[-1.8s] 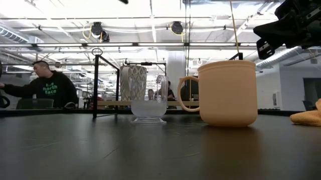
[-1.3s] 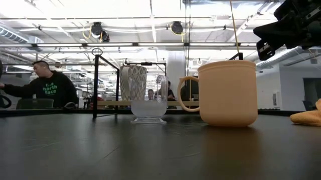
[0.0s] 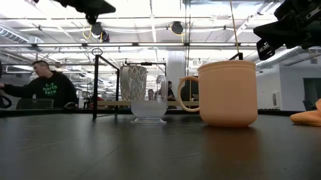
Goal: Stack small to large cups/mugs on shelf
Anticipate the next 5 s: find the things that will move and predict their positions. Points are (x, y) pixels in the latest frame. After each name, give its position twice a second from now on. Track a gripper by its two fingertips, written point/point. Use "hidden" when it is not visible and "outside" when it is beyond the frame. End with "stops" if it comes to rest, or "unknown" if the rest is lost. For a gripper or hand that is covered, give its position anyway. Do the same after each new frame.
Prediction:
left gripper: (115, 11)/(115, 9) (100, 21)/(100, 19) (91, 33)/(92, 30) (87, 45)/(88, 43) (84, 55)/(85, 53) (84, 56)/(85, 53) (84, 57)/(84, 54) (84, 58)/(84, 55) stops
right gripper: (253, 30)/(254, 33) (253, 31)/(254, 34) (253, 31)/(254, 35) (253, 31)/(254, 35) (253, 29)/(254, 32) (254, 19)/(255, 22) (255, 8)/(255, 11) (251, 0)/(252, 0) (246, 0)/(247, 0) (232, 0)/(233, 0) (216, 0)/(217, 0)

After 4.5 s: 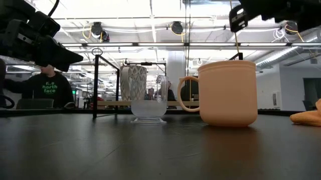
left gripper: (83, 60)/(83, 57) (83, 60)/(83, 57) (83, 60)/(83, 57) (83, 60)/(83, 57) (82, 62)/(83, 58) (82, 63)/(82, 60) (81, 64)/(82, 61) (81, 65)/(82, 62) stops
right gripper: (232, 0)/(233, 0) (216, 0)/(217, 0) (215, 1)/(216, 4) (211, 26)/(214, 30) (221, 37)/(225, 39) (220, 47)/(224, 49) (219, 58)/(223, 59) (214, 65)/(218, 66) (209, 67)/(214, 69) (213, 71)/(220, 73) (220, 76)/(227, 79)

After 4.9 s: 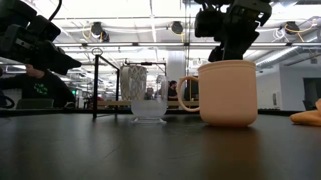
peach mug: (225, 93) (225, 93) (225, 93) (225, 93) (225, 93) (226, 93) (230, 88) (235, 83) (232, 70) (228, 55) (225, 49)
right gripper: (220, 76)/(227, 79) (218, 75)/(226, 78) (219, 78)/(234, 81) (219, 77)/(234, 80) (221, 77)/(231, 80) (224, 77)/(228, 79) (226, 73)/(230, 74) (228, 68)/(232, 70) (226, 55)/(230, 57) (222, 39)/(226, 41) (222, 34)/(226, 35)

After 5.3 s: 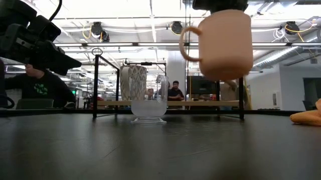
peach mug: (223, 45) (226, 31) (226, 28) (233, 27) (240, 31) (243, 44) (237, 45) (218, 50) (201, 54) (190, 57) (185, 60)
right gripper: (221, 30)/(225, 31) (225, 17)/(229, 19) (227, 14)/(231, 15) (234, 13)/(238, 15) (241, 18)/(245, 19) (245, 31)/(249, 33) (240, 32)/(244, 34) (221, 38)/(224, 39) (203, 42)/(207, 44) (191, 47)/(195, 48) (187, 50)/(190, 52)

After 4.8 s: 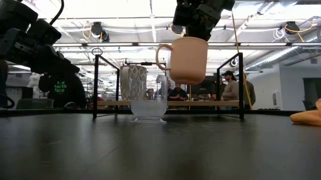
peach mug: (187, 60) (183, 60) (181, 65) (174, 78) (174, 79) (173, 80) (173, 82) stops
right gripper: (188, 50)/(192, 51) (185, 51)/(188, 53) (183, 56)/(186, 58) (176, 70)/(179, 71) (175, 72)/(178, 73) (174, 72)/(177, 73) (174, 75)/(177, 76) (175, 75)/(178, 76) (173, 77)/(176, 78) stops

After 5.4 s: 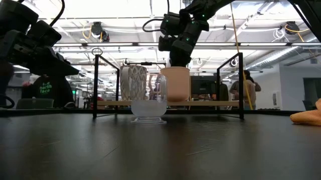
right gripper: (171, 75)/(177, 77) (171, 75)/(177, 77) (171, 73)/(177, 74) (174, 61)/(179, 62) (179, 43)/(182, 44) (182, 35)/(185, 37) (187, 34)/(189, 35) (194, 26)/(197, 28) (212, 25)/(214, 26) (224, 25)/(226, 27) (235, 25)/(237, 28)

